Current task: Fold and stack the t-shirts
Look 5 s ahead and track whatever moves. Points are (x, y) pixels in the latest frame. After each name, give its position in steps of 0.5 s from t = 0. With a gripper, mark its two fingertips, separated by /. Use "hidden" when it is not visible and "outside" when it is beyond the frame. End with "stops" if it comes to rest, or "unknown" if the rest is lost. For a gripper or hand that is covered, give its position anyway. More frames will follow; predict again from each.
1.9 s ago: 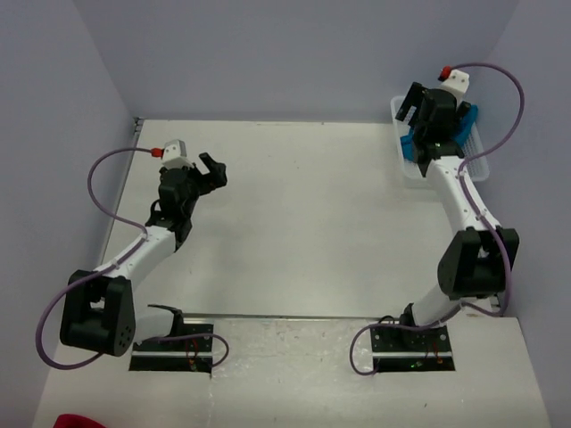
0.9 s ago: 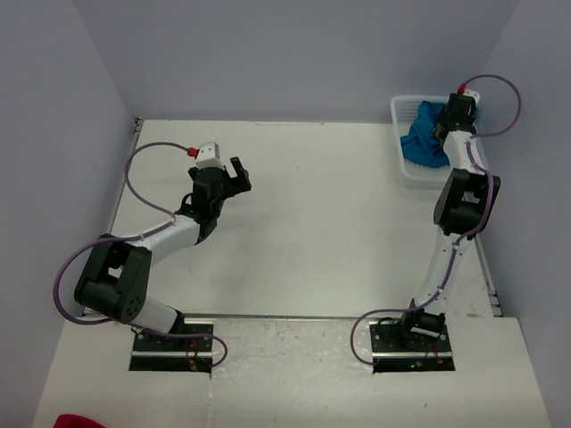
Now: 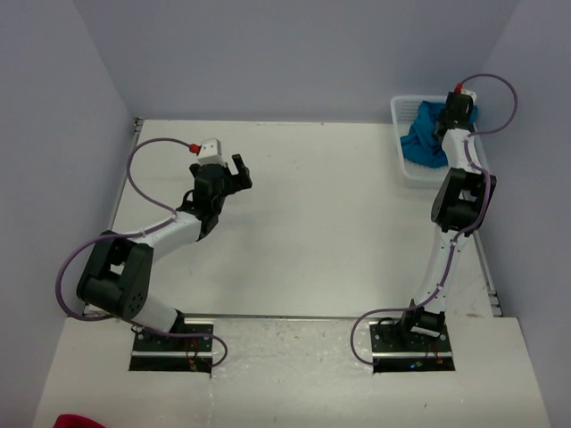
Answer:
blue t-shirt: (435, 136) (435, 136) (435, 136) (435, 136) (435, 134) (429, 130) (414, 125) (368, 151) (350, 180) (332, 210) (319, 232)
robot's left gripper: (219, 175)/(247, 169) (219, 175)/(247, 170) (219, 175)/(247, 170) (219, 175)/(247, 170) (215, 185)/(243, 178) (211, 179)/(240, 171) (204, 177)/(234, 169) (191, 169)/(222, 159) (188, 164)/(219, 156) (194, 169)/(225, 163) (222, 188)/(249, 186)
robot's right gripper: (444, 138)/(446, 138) (442, 145)/(447, 146) (440, 150)/(443, 151) (439, 152)/(439, 152) (431, 119)/(431, 119) (429, 58)/(429, 58) (416, 16)/(416, 16) (363, 39)/(363, 39) (361, 64)/(361, 64) (326, 113)/(326, 113) (353, 111)/(353, 111)

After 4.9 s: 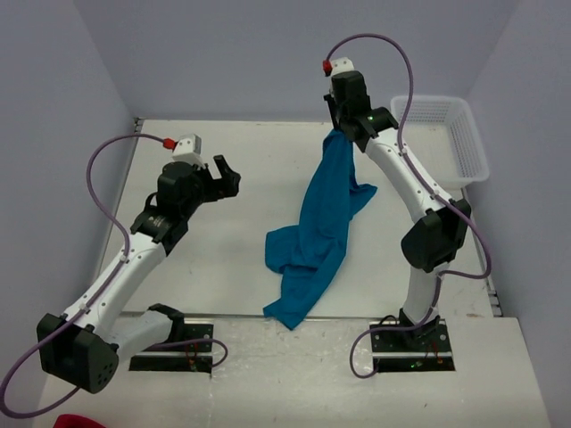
blue t-shirt: (319, 231) (319, 234) (320, 235) (320, 237) (314, 233) (289, 206) (297, 195) (292, 231) (295, 217) (289, 203) (287, 202)
robot's left gripper: (209, 179)/(239, 176) (245, 215)/(267, 217) (260, 241)/(276, 244) (270, 258)/(279, 260) (264, 248)/(264, 248) (214, 173)/(214, 173) (159, 160)/(159, 160) (213, 143)/(213, 143) (217, 161)/(217, 161) (199, 154)/(204, 154) (174, 151)/(206, 144)
robot's right gripper: (344, 115)/(344, 115) (355, 135)/(355, 135) (360, 149)/(360, 149) (357, 160)/(357, 160) (359, 160)/(359, 160) (374, 135)/(374, 135) (425, 140)/(425, 140) (393, 138)/(393, 138) (348, 152)/(348, 152) (347, 128)/(351, 128) (355, 141)/(384, 143)

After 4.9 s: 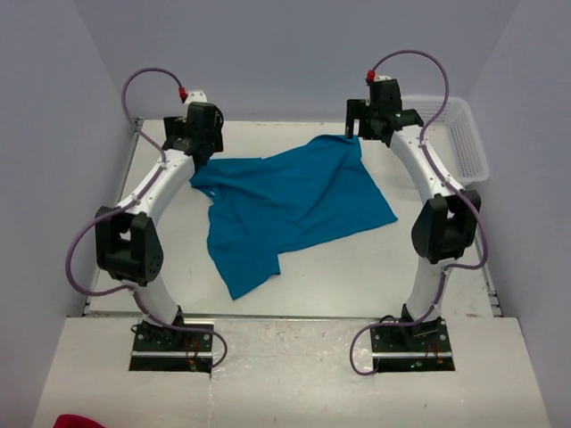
robot's left gripper: (176, 146)/(208, 143) (221, 204)/(250, 201) (233, 274)/(256, 273) (220, 298)/(240, 296) (226, 298)/(243, 297) (235, 291)/(241, 290) (229, 292)/(229, 292) (210, 259)/(210, 259) (190, 237)/(190, 237) (194, 230)/(194, 230) (181, 232)/(181, 232)
robot's right gripper: (350, 133)/(378, 133) (362, 177)/(388, 182) (363, 190)/(382, 193) (363, 190)/(381, 194) (363, 191)/(381, 194) (365, 191)/(383, 194) (365, 192)/(383, 195) (360, 199)/(381, 203) (362, 212)/(380, 215) (360, 232)/(379, 237) (357, 239)/(375, 244)

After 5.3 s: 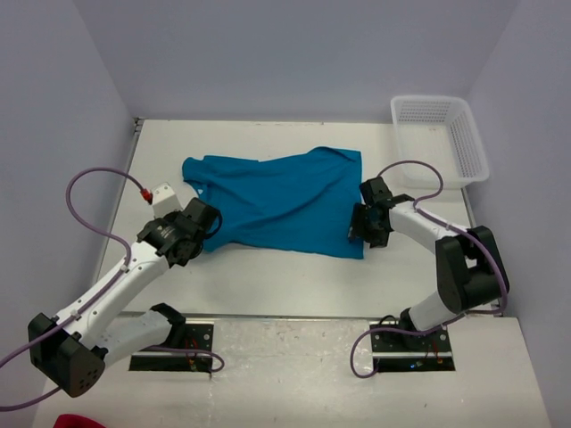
robot's left gripper: (174, 235)/(174, 235) (174, 233)/(174, 233) (175, 232)/(175, 232) (175, 233)/(175, 233) (176, 233)/(176, 233) (174, 234)/(174, 234) (173, 234)/(173, 234) (173, 234)/(173, 234) (176, 233)/(176, 233) (181, 233)/(181, 233) (184, 230)/(184, 230)
robot's right gripper: (351, 241)/(369, 245) (339, 252)/(356, 255) (340, 257)/(352, 260) (344, 258)/(351, 259) (344, 256)/(359, 259) (345, 254)/(360, 262) (345, 257)/(356, 265) (354, 259)/(354, 259) (353, 251)/(353, 251) (348, 227)/(348, 227) (347, 224)/(347, 224)

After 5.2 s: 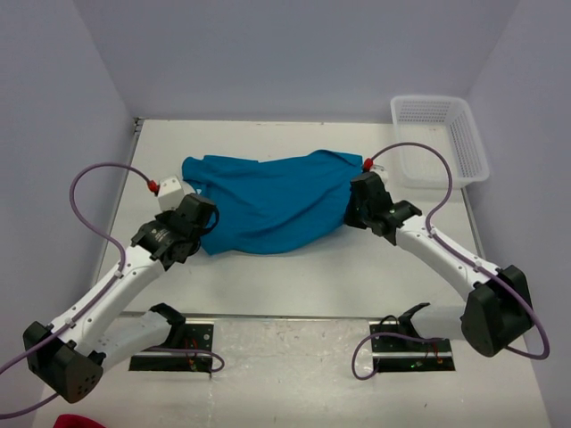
blue t-shirt: (273, 201) (269, 197) (255, 184) (255, 216) (256, 250) (262, 260) (273, 226) (275, 218) (279, 205) stops
robot's left gripper: (183, 227)/(183, 227) (187, 220)/(187, 220) (151, 176)/(151, 176) (67, 153)/(67, 153) (60, 139)/(60, 139) (213, 164)/(213, 164) (212, 144)/(212, 144) (211, 130)/(211, 130) (210, 120)/(210, 120) (190, 111)/(219, 111) (218, 150)/(218, 150)
robot's right gripper: (346, 216)/(346, 216) (345, 202)/(345, 202) (351, 145)/(351, 145) (410, 129)/(410, 129) (418, 172)/(418, 172) (336, 170)/(336, 170) (347, 140)/(347, 140) (349, 133)/(349, 133) (353, 123)/(353, 123) (341, 121)/(366, 120) (348, 132)/(348, 132)

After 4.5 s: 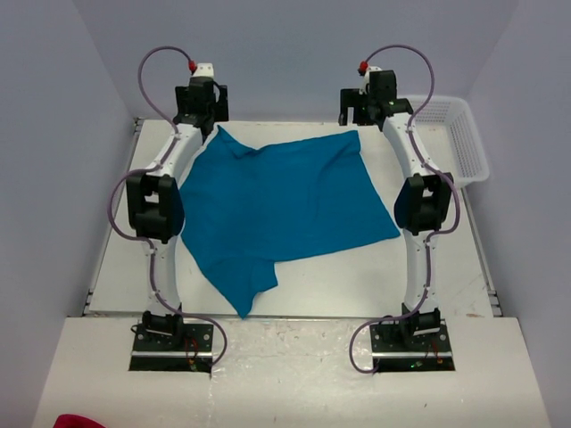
blue t-shirt: (279, 206) (279, 206) (279, 206) (279, 206) (275, 204) (270, 200) stops
robot's left gripper: (190, 111)/(219, 111) (218, 150)/(218, 150) (213, 207)/(213, 207) (206, 220)/(206, 220) (195, 220)/(195, 220) (192, 206)/(192, 206) (179, 193)/(179, 193) (182, 188)/(183, 188) (195, 205)/(197, 205) (194, 204)/(197, 202) (186, 211)/(207, 204)
robot's right gripper: (341, 121)/(366, 120) (348, 132)/(348, 132) (333, 161)/(333, 161) (333, 159)/(333, 159) (333, 160)/(333, 160) (330, 164)/(330, 164) (326, 169)/(326, 169) (311, 171)/(311, 171) stops

